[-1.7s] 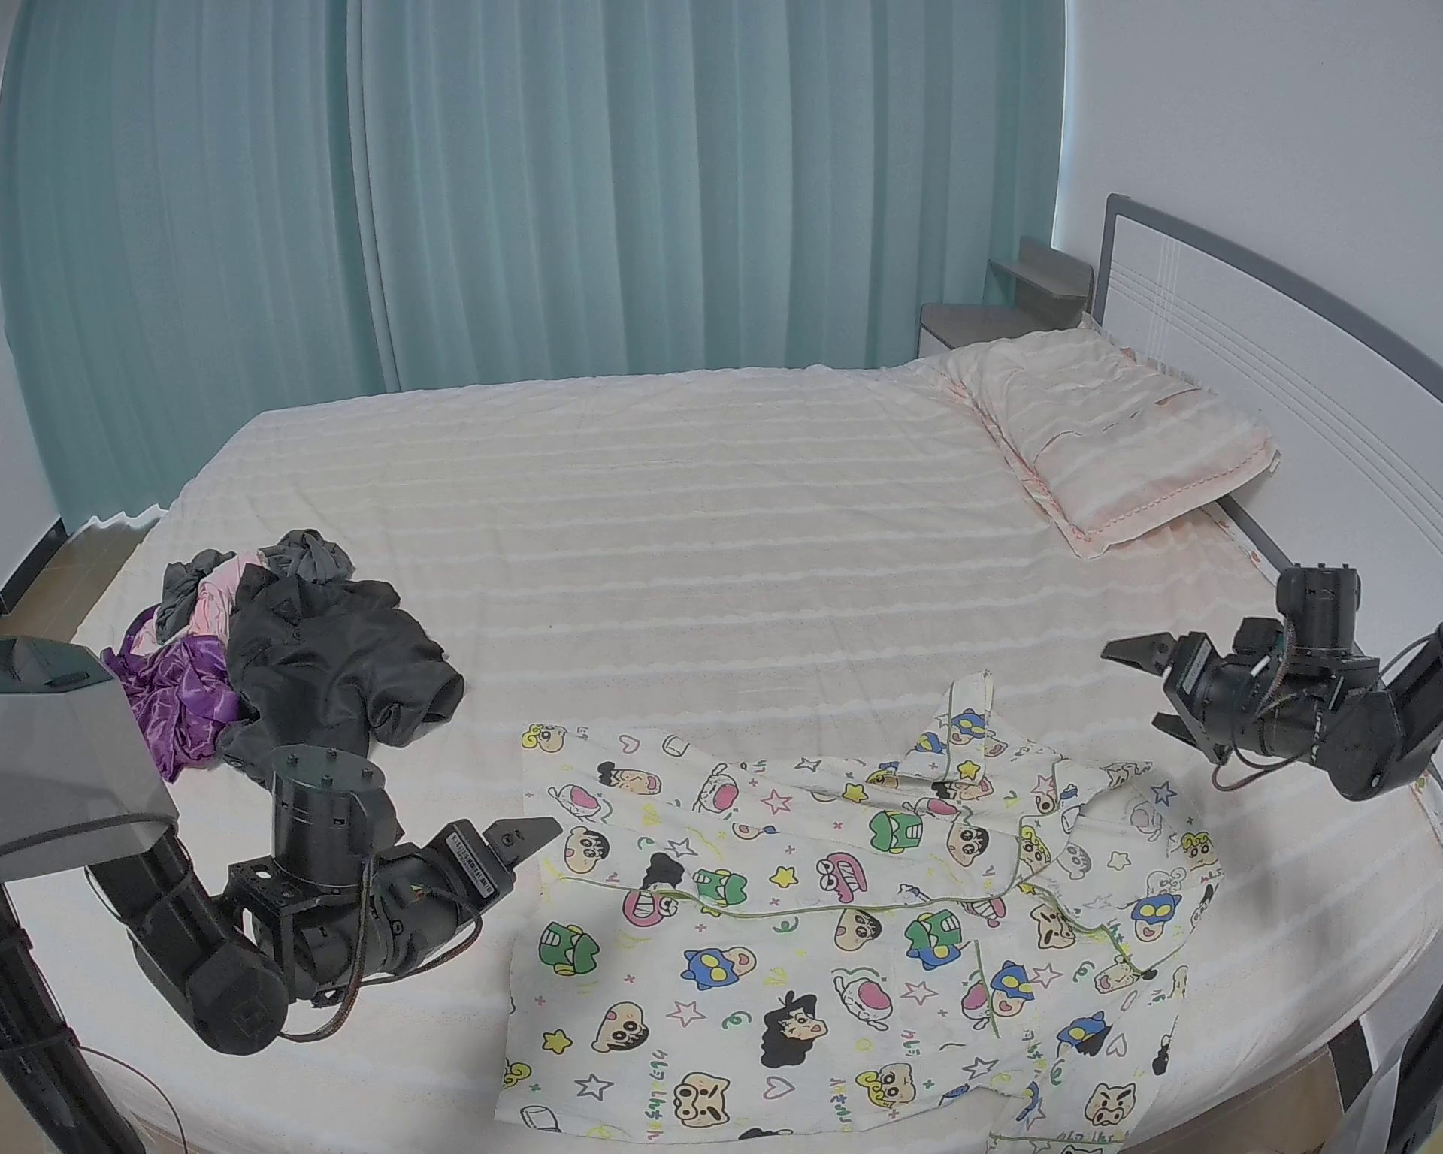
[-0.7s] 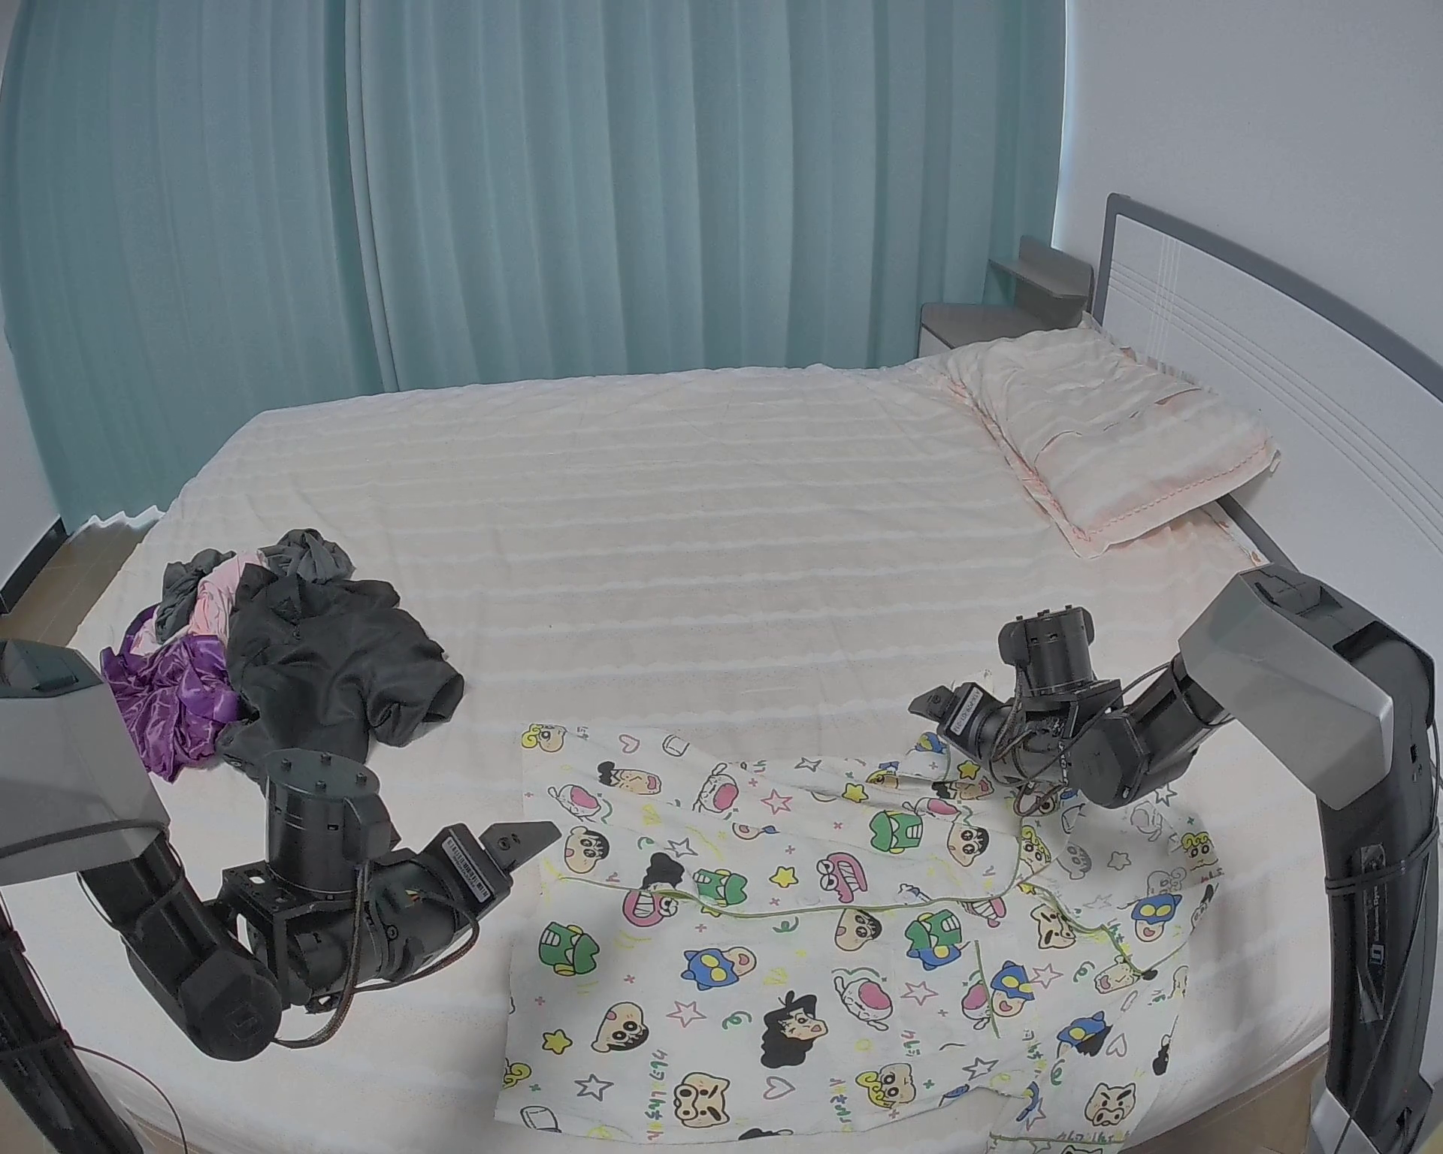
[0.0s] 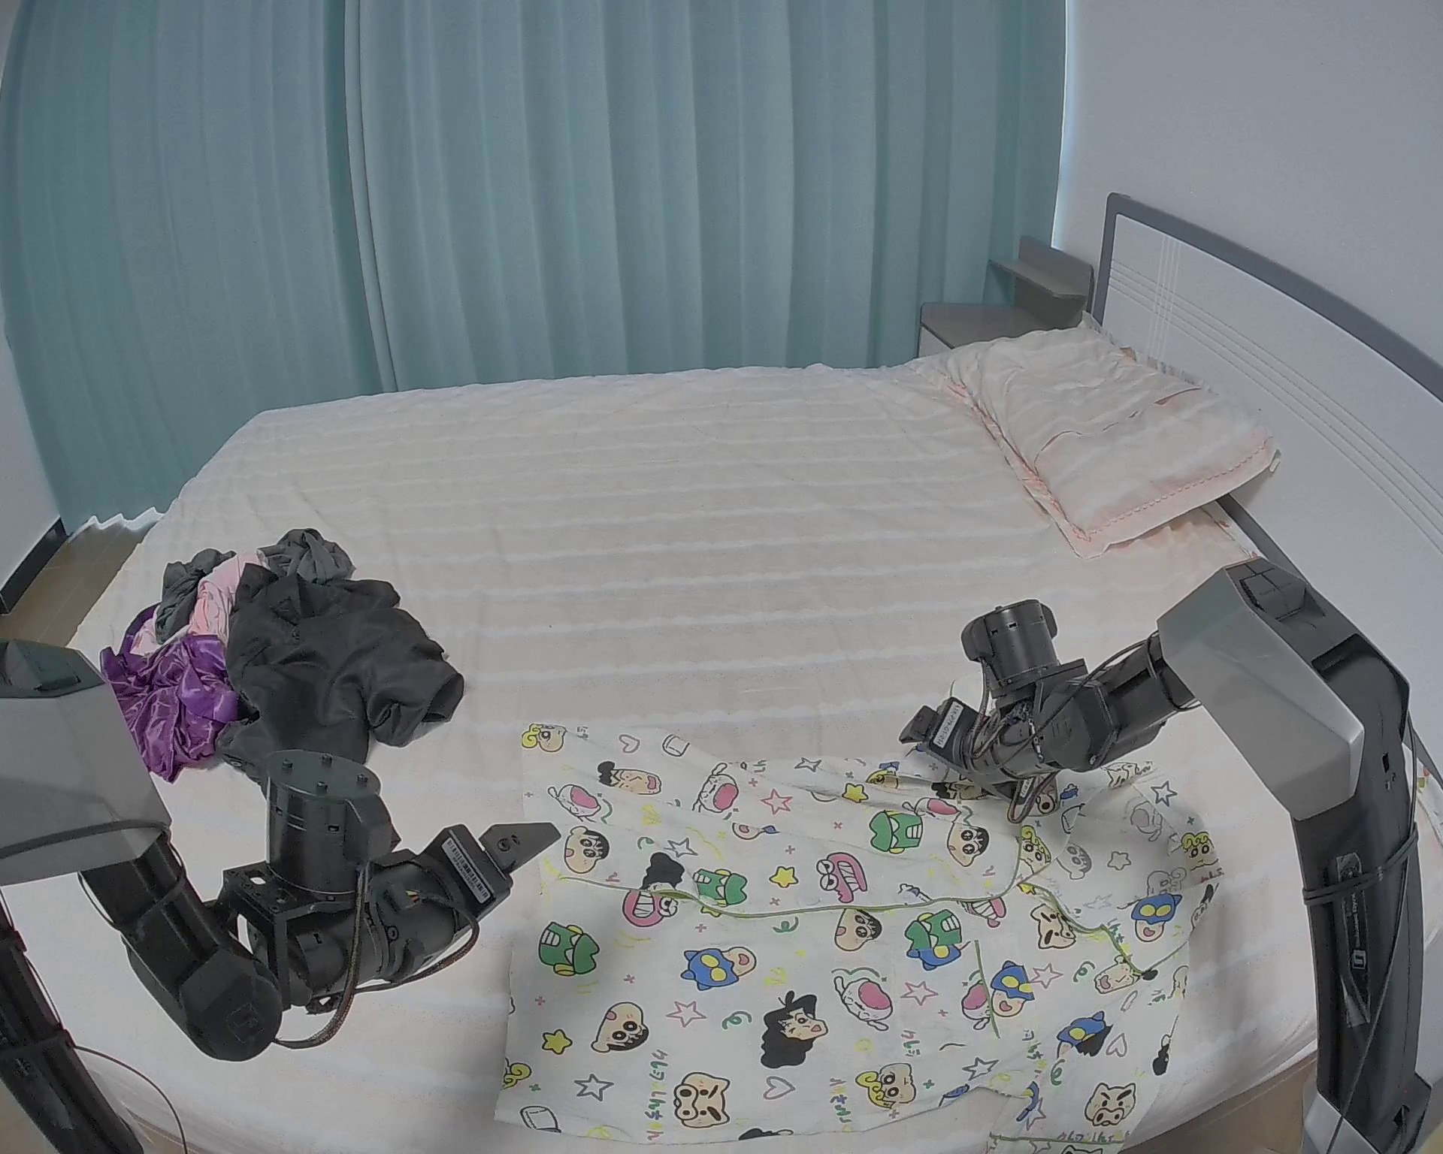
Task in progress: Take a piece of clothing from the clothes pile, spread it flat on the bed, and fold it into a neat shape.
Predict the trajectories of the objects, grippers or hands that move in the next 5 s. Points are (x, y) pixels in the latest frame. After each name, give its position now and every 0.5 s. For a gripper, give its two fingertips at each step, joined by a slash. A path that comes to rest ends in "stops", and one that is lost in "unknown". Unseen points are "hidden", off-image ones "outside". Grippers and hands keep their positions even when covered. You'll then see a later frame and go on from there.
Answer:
robot's right gripper: (910, 737)/(986, 785) (890, 723)/(966, 771) (843, 592)/(901, 662) (896, 583)/(960, 640) (953, 660)/(1028, 692) (948, 709)/(1026, 727) (954, 719)/(1006, 728) (1001, 706)/(1004, 707) (961, 702)/(1017, 720) (941, 713)/(991, 729) (991, 697)/(994, 698)

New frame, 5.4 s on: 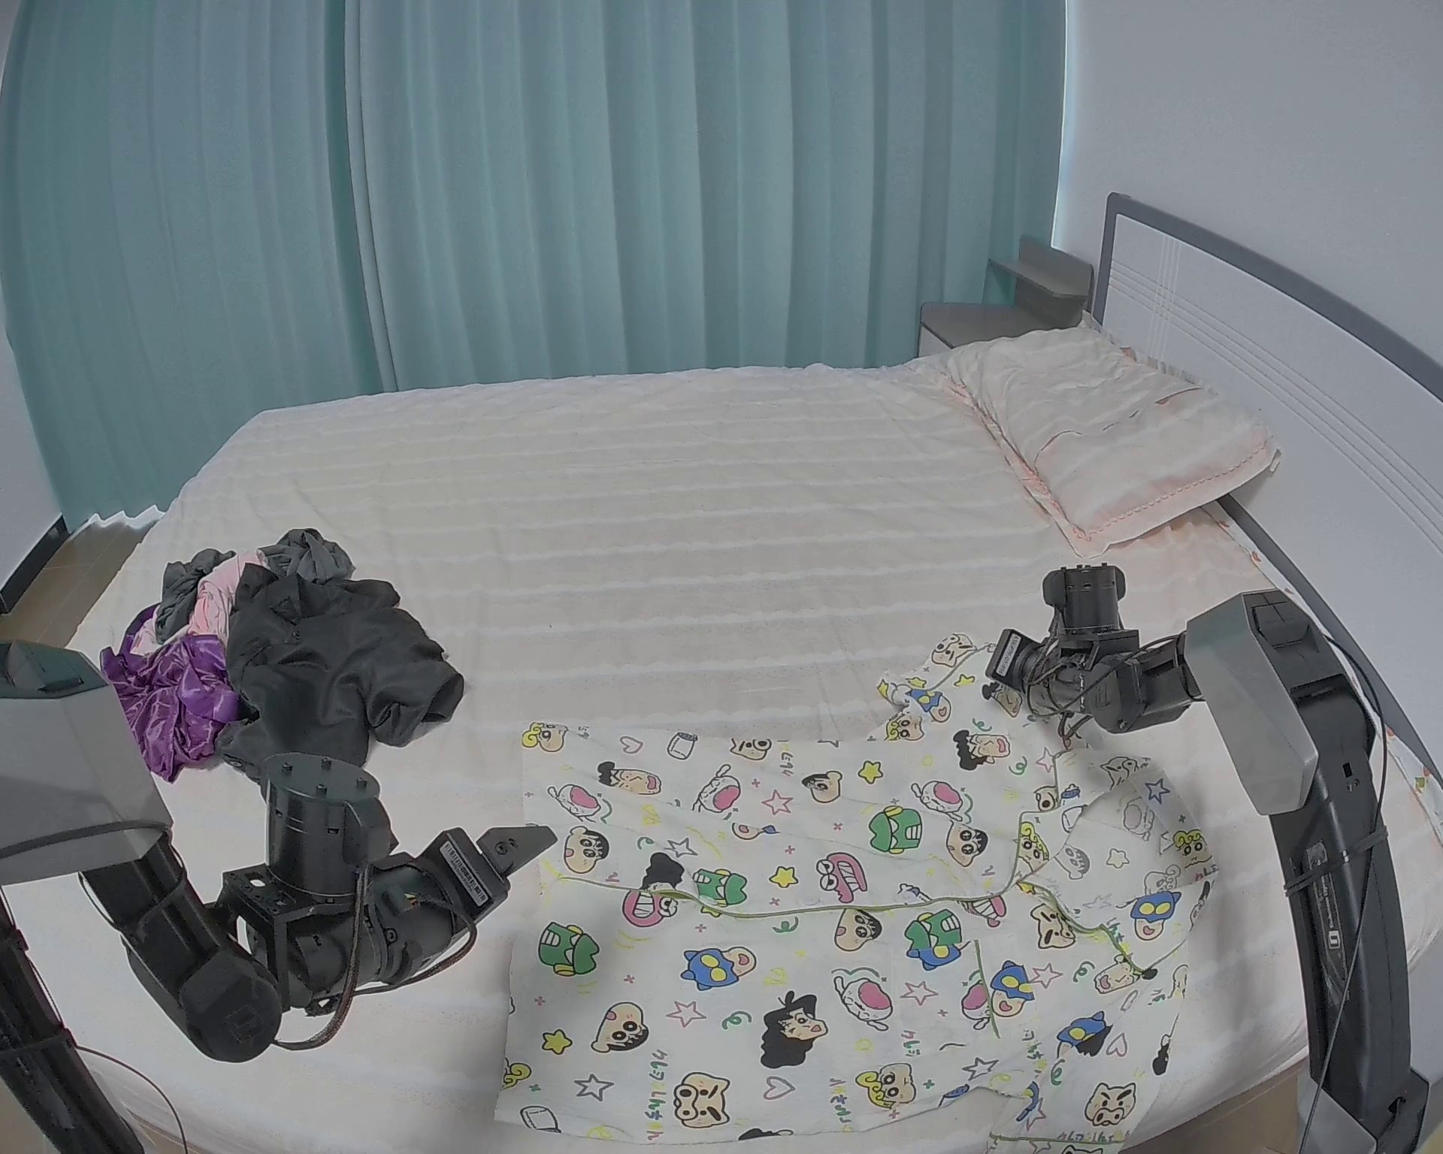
white cartoon-print pajama shirt: (863, 922) (865, 919) (867, 916) (868, 913) (865, 888) (862, 864) (850, 801) (846, 774) (845, 771) (851, 765) (858, 758)
robot's left gripper: (473, 906)/(548, 839) (473, 904)/(548, 837) (473, 903)/(548, 836) (473, 902)/(548, 835) (474, 903)/(550, 836) (492, 929)/(572, 867) (516, 1000)/(608, 953) (524, 978)/(619, 933) (538, 946)/(630, 898) (576, 905)/(582, 901) (531, 852)/(535, 849)
robot's right gripper: (1005, 669)/(1008, 670) (1016, 644)/(1019, 646) (1039, 632)/(1042, 634) (1040, 629)/(1064, 647) (1042, 664)/(1107, 704) (1095, 727)/(1164, 762) (1127, 791)/(1194, 820) (1120, 811)/(1188, 834) (1103, 848)/(1172, 867) (1086, 861)/(1154, 879) (1062, 859)/(1130, 876)

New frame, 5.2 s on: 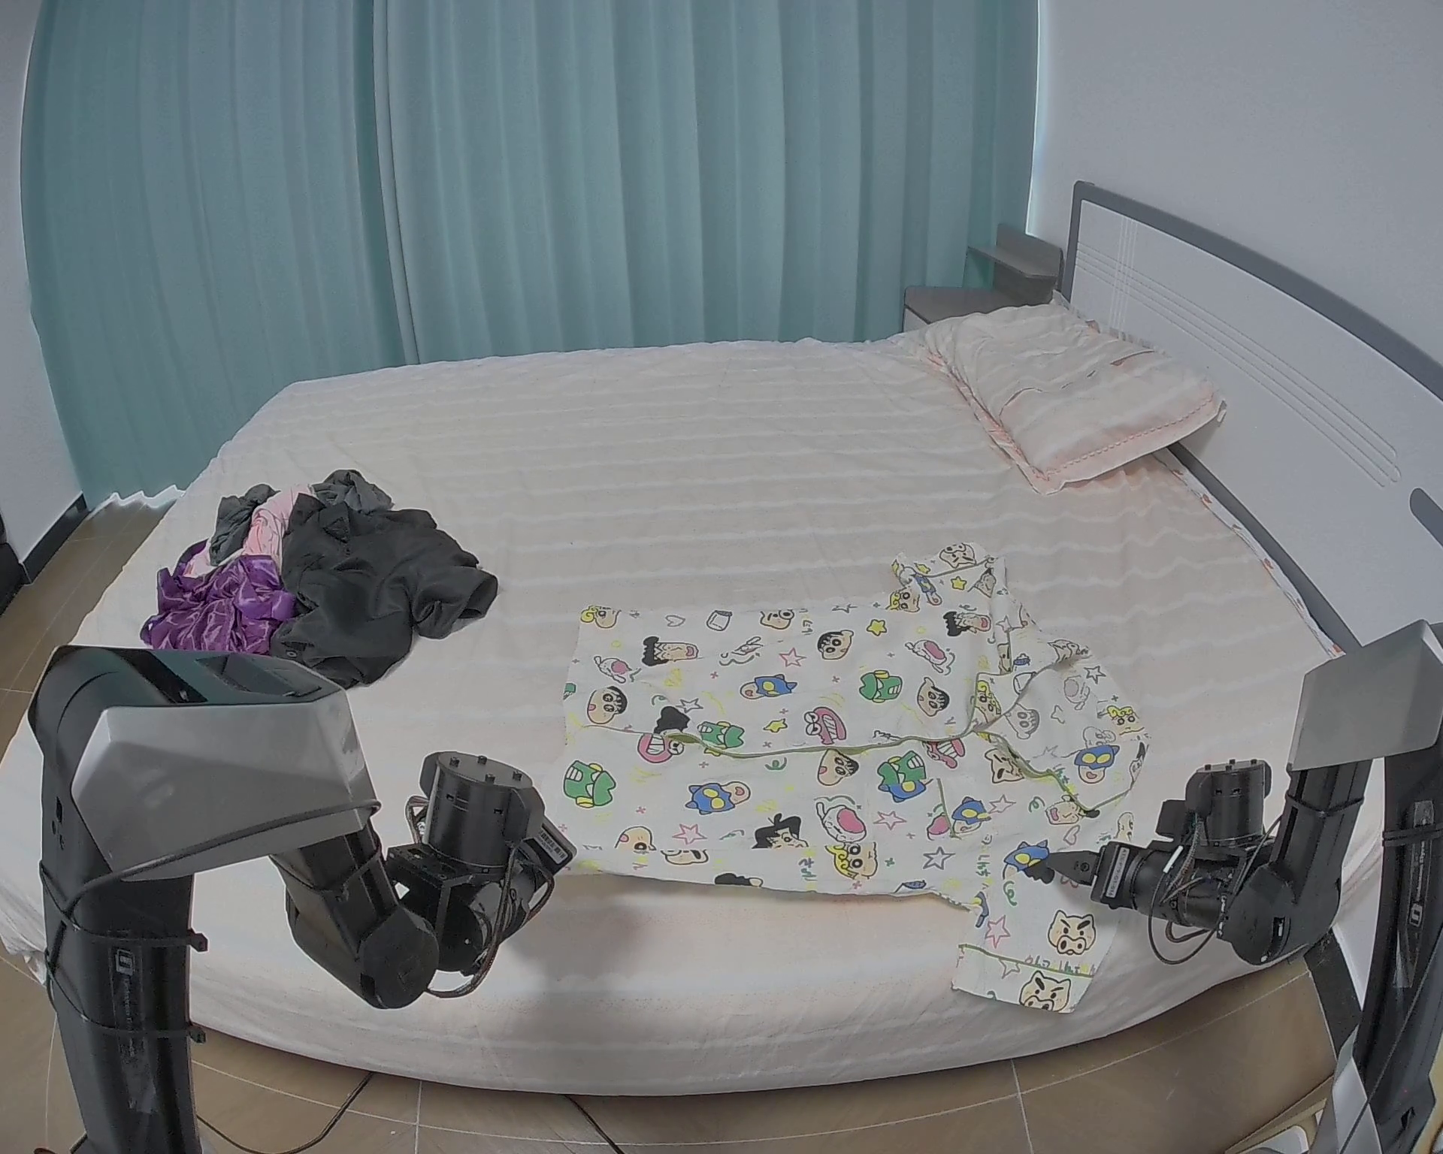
white cartoon-print pajama shirt: (861, 755) (861, 753) (859, 742) (859, 742) (859, 744) (859, 744) (859, 746) (856, 756) (854, 767) (853, 780) (852, 795)
robot's left gripper: (530, 845)/(534, 842) (530, 841)/(533, 838) (535, 826)/(538, 822) (535, 836)/(539, 832) (536, 842)/(540, 838) (535, 845)/(539, 842) (536, 845)/(540, 841) (535, 850)/(539, 847) (545, 903)/(550, 901) (533, 939)/(539, 938) (528, 982)/(534, 981)
robot's right gripper: (1054, 858)/(1124, 875) (1087, 836)/(1091, 837) (1098, 780)/(1101, 781) (1105, 788)/(1171, 810) (1129, 833)/(1191, 851) (1077, 894)/(1147, 894) (1084, 910)/(1105, 907) (1107, 915)/(1110, 915) (1141, 948)/(1144, 947) (1150, 983)/(1153, 982) (1159, 1011)/(1163, 1010)

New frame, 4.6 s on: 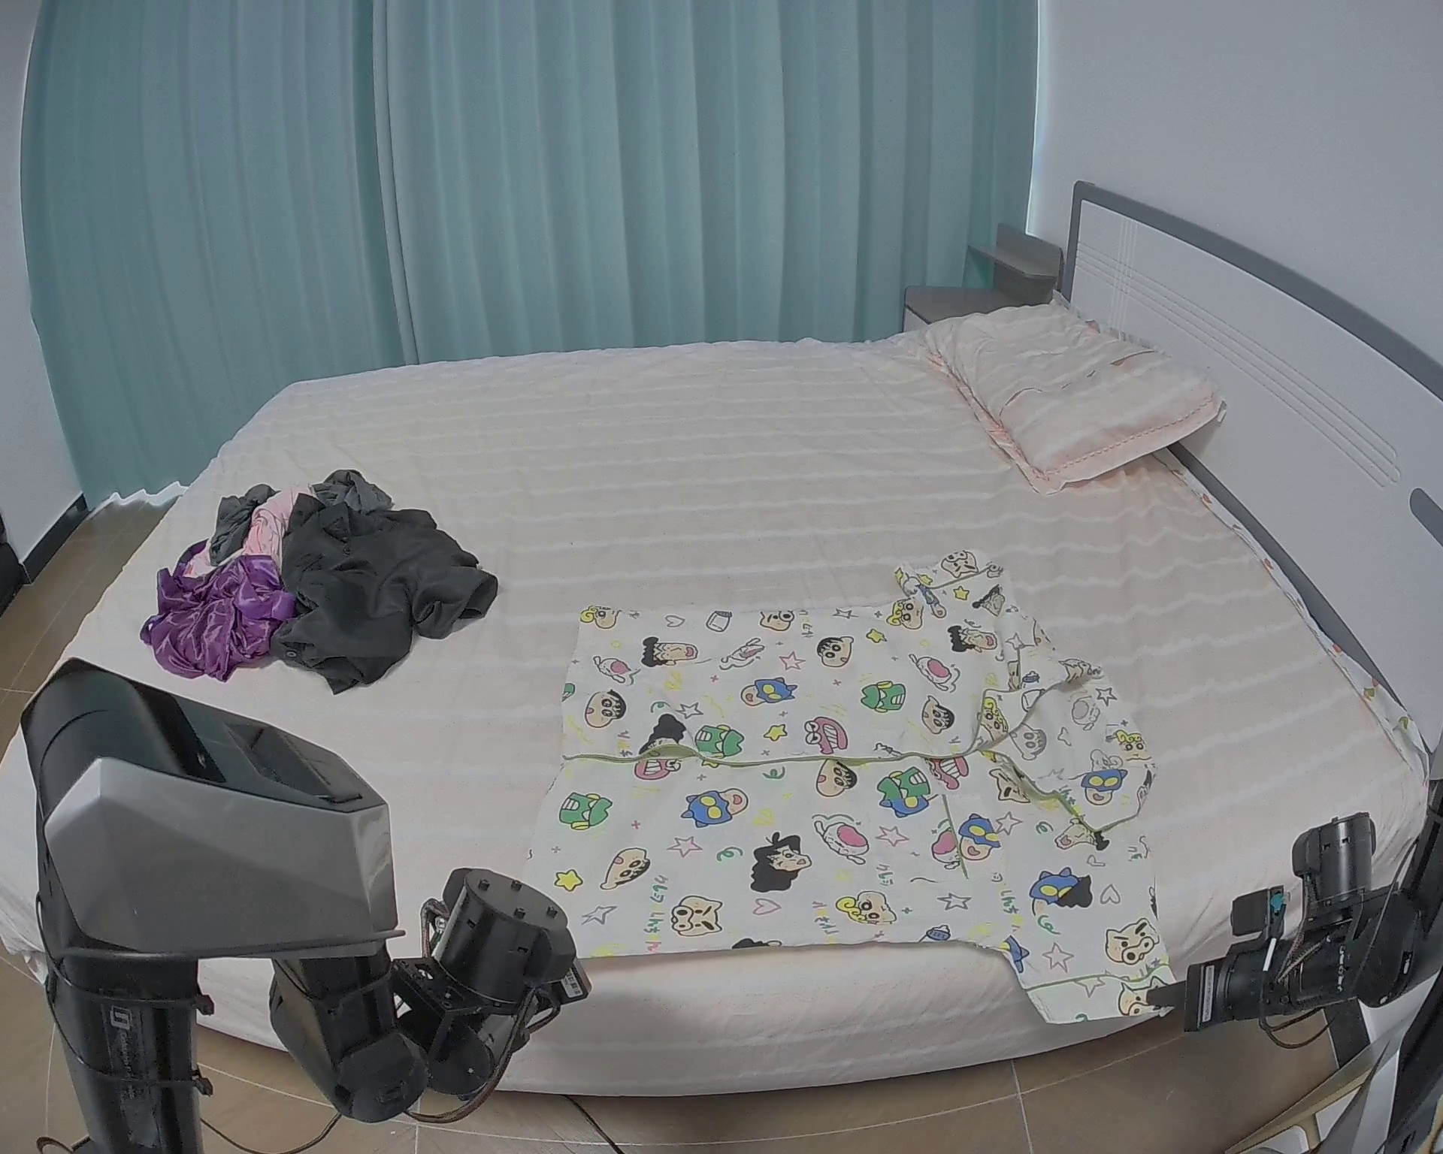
white cartoon-print pajama shirt: (852, 782) (852, 798) (854, 807) (855, 814) (855, 814) (855, 814) (855, 815) (856, 821) (855, 831) (859, 827) (863, 808)
robot's left gripper: (531, 945)/(536, 944) (527, 989)/(533, 988) (517, 1035)/(523, 1035) (532, 1040)/(565, 1037) (512, 1021)/(621, 1029) (530, 997)/(635, 1002) (564, 1012)/(569, 1012) (541, 1028)/(547, 1028) (527, 1038)/(533, 1039) (550, 954)/(556, 953) (567, 895)/(573, 893)
robot's right gripper: (1151, 995)/(1155, 994) (1161, 1015)/(1164, 1014) (1169, 1044)/(1172, 1042) (1171, 1040)/(1175, 1039) (1170, 1034)/(1174, 1032) (1170, 1031)/(1174, 1029) (1170, 1032)/(1174, 1030) (1171, 1042)/(1175, 1040) (1174, 1078)/(1178, 1076) (1180, 986)/(1184, 986) (1183, 889)/(1186, 889)

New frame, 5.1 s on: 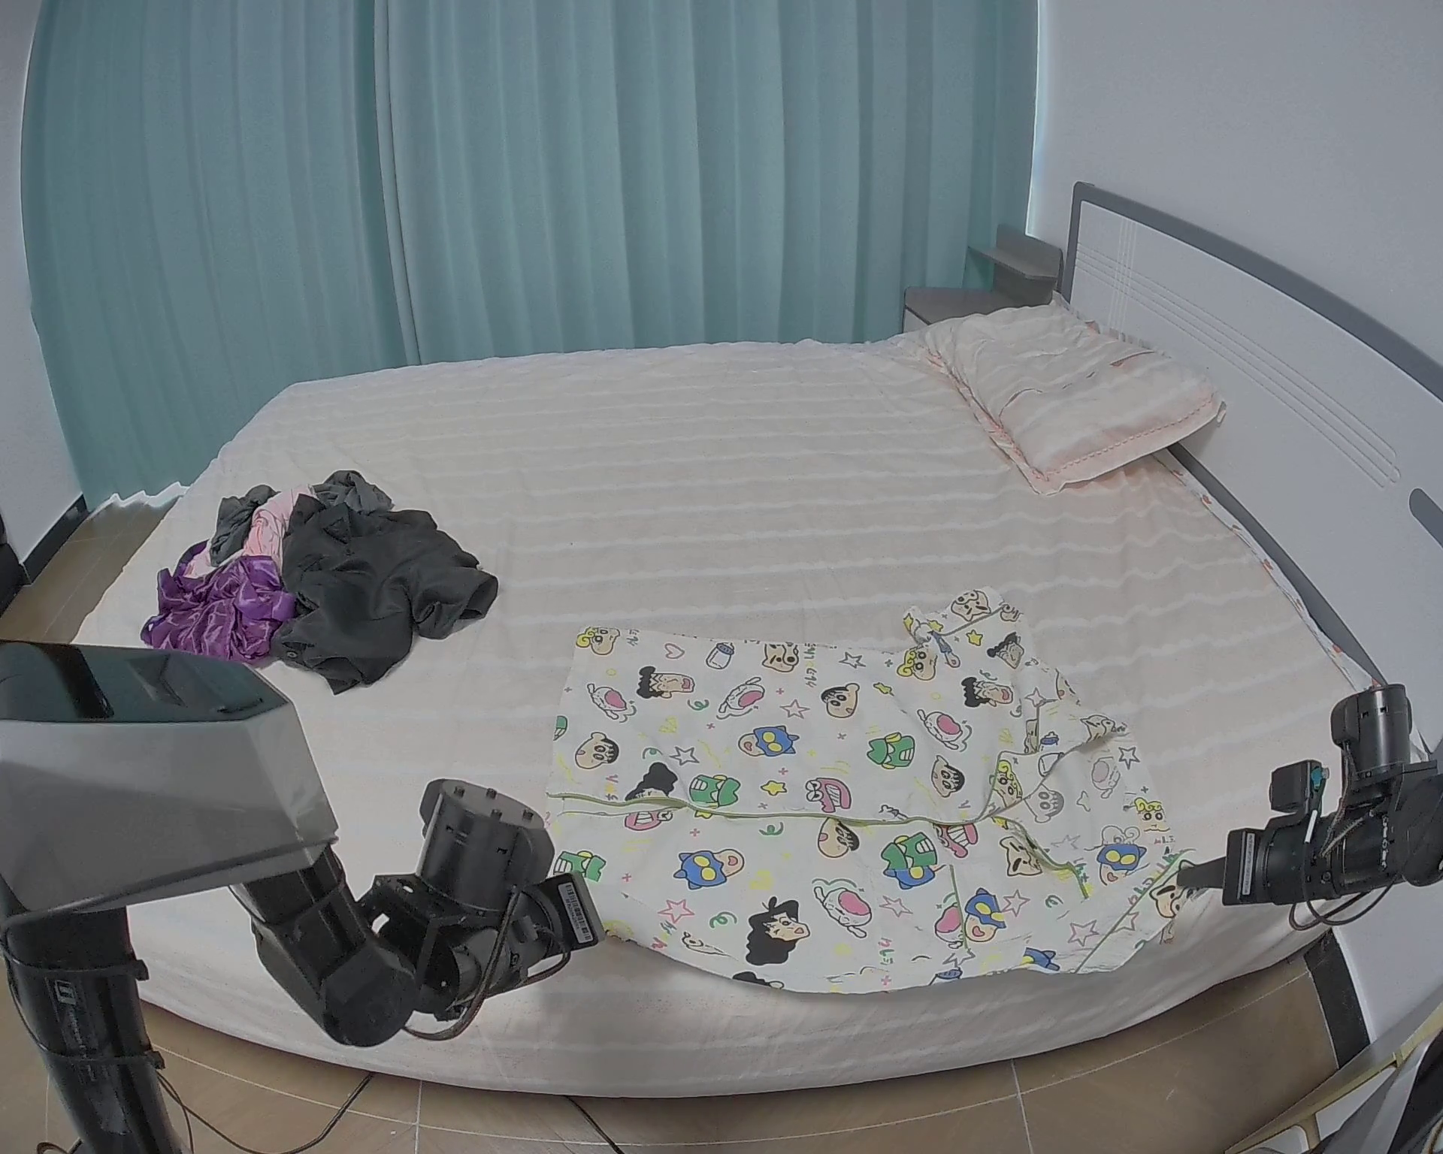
white cartoon-print pajama shirt: (863, 805) (861, 799) (858, 791) (856, 780) (853, 772) (851, 769) (850, 770) (855, 778) (853, 776) stops
robot's left gripper: (565, 900)/(571, 899) (544, 931)/(550, 929) (560, 926)/(566, 923) (579, 864)/(584, 861) (588, 807)/(592, 803) (583, 793)/(587, 788) (547, 852)/(552, 848) (536, 916)/(542, 912) (559, 879)/(565, 875) (575, 810)/(579, 806) (565, 794)/(569, 790)
robot's right gripper: (1181, 878)/(1185, 878) (1182, 842)/(1185, 843) (1180, 827)/(1183, 828) (1173, 800)/(1176, 801) (1164, 763)/(1168, 764) (1159, 746)/(1162, 748) (1173, 759)/(1176, 761) (1197, 826)/(1200, 827) (1191, 791)/(1195, 792) (1163, 750)/(1166, 752) (1148, 731)/(1152, 732)

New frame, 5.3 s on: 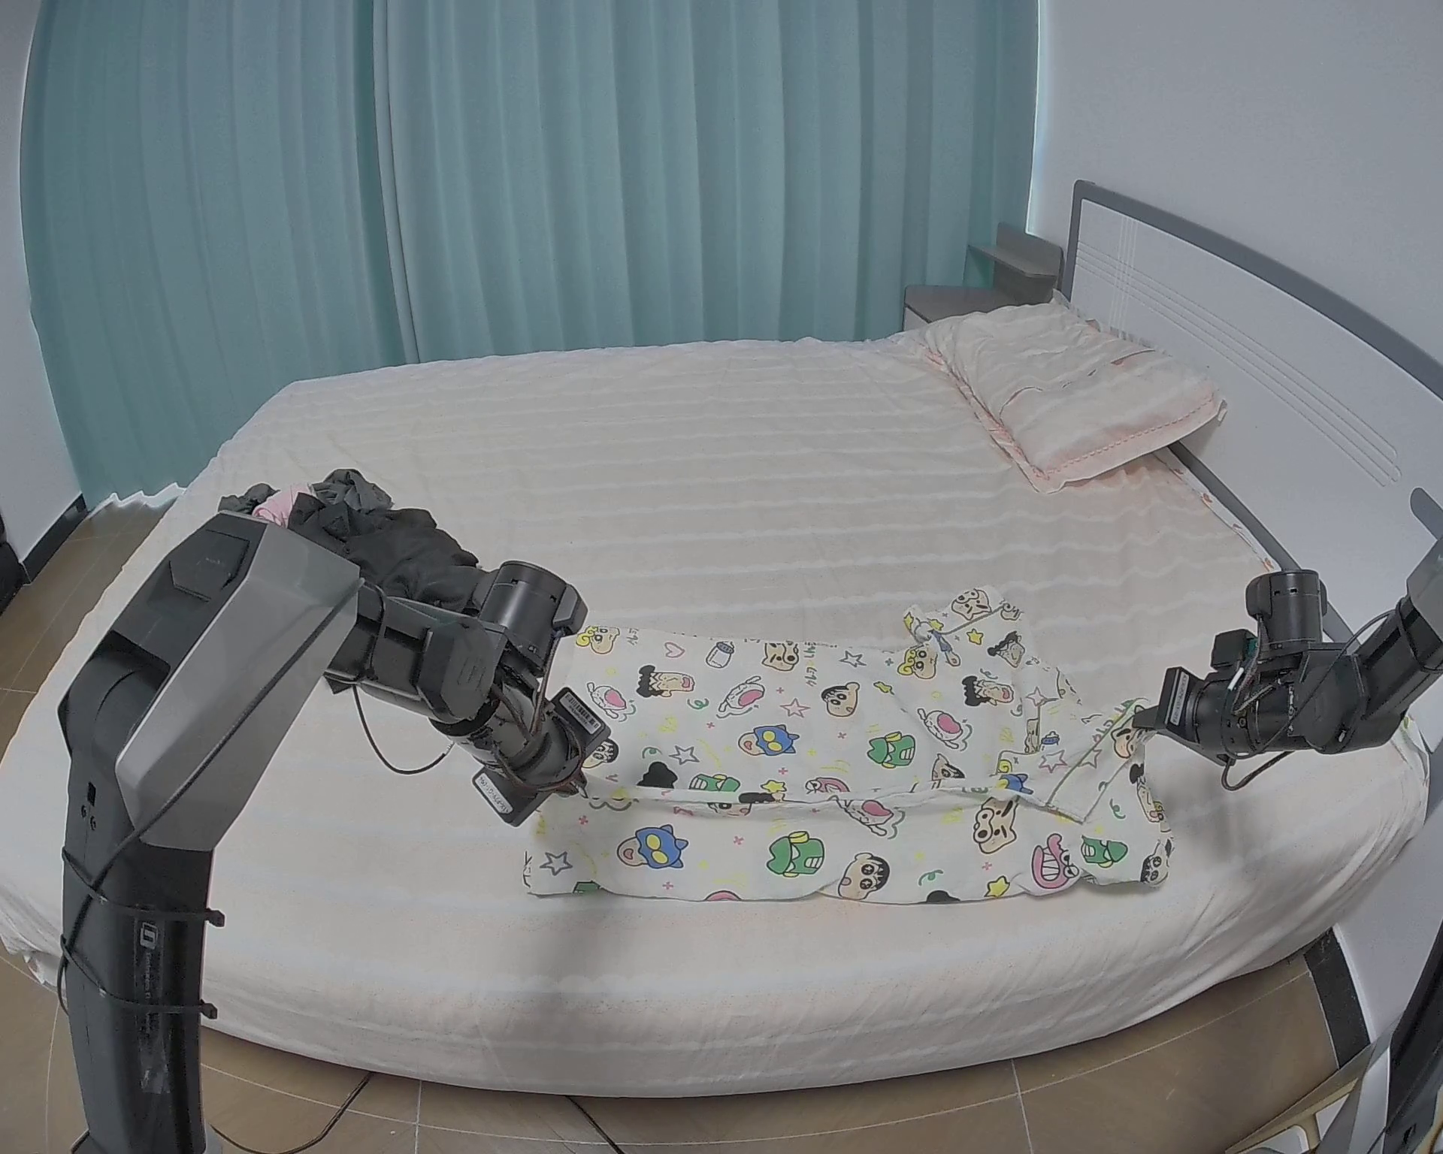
robot's left gripper: (575, 788)/(579, 784) (573, 794)/(596, 772) (527, 818)/(596, 737) (492, 867)/(556, 766) (473, 888)/(529, 777) (470, 889)/(526, 777) (470, 893)/(526, 782) (472, 898)/(528, 787) (475, 904)/(532, 793) (478, 911)/(536, 801) (483, 919)/(543, 811)
robot's right gripper: (1137, 722)/(1140, 724) (1120, 729)/(1139, 740) (1098, 719)/(1152, 784) (1080, 741)/(1136, 809) (1062, 747)/(1121, 810) (1086, 781)/(1092, 787) (1111, 773)/(1114, 776) (1129, 766)/(1132, 770) (1128, 820)/(1132, 823) (1076, 840)/(1156, 894) (978, 794)/(1059, 849)

